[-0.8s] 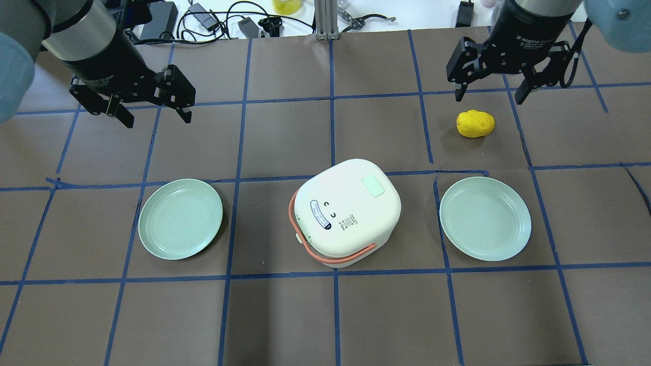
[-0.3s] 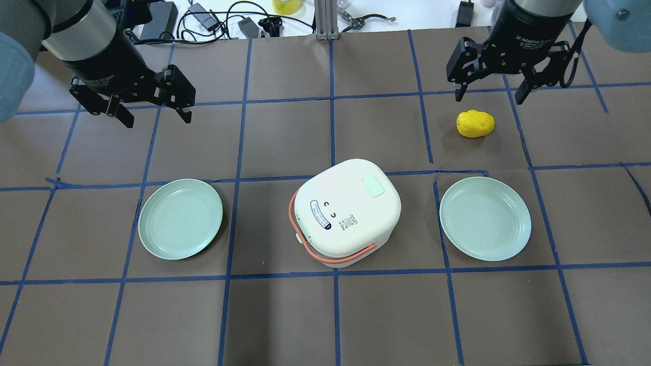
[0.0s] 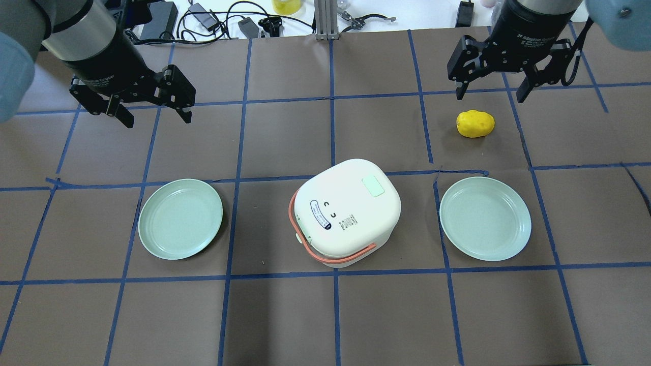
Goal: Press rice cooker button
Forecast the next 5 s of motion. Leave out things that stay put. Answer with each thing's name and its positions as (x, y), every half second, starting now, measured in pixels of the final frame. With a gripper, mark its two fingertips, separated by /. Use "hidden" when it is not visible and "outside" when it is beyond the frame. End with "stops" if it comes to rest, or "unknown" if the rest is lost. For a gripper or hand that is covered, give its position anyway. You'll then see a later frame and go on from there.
robot's right gripper: (462, 95)/(518, 98) (467, 92)/(524, 93) (466, 94)/(523, 96) (459, 99)/(514, 101) (449, 117)/(466, 118) (420, 140)/(420, 140) (383, 161)/(383, 161) (378, 179)/(378, 179) stops

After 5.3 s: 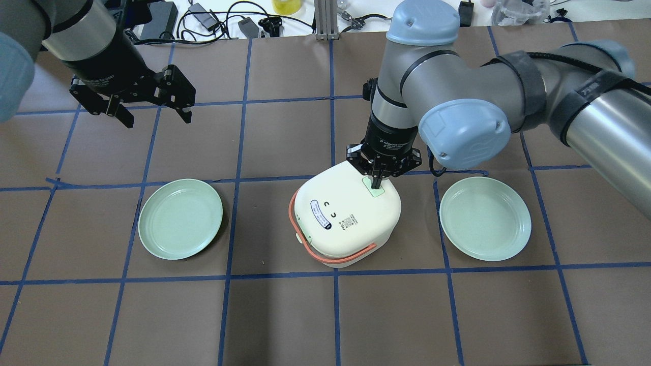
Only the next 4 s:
white rice cooker lid: (347, 207) (346, 204) (344, 201) (343, 197) (328, 200) (314, 202) (307, 203) stops
robot's right gripper: (376, 184)/(376, 184) (376, 186)/(376, 186) (375, 177)/(375, 177) (366, 139)/(375, 140) (376, 99)/(420, 104) (452, 79)/(508, 83) (476, 80)/(533, 85) (467, 90)/(524, 94) (465, 89)/(522, 93)

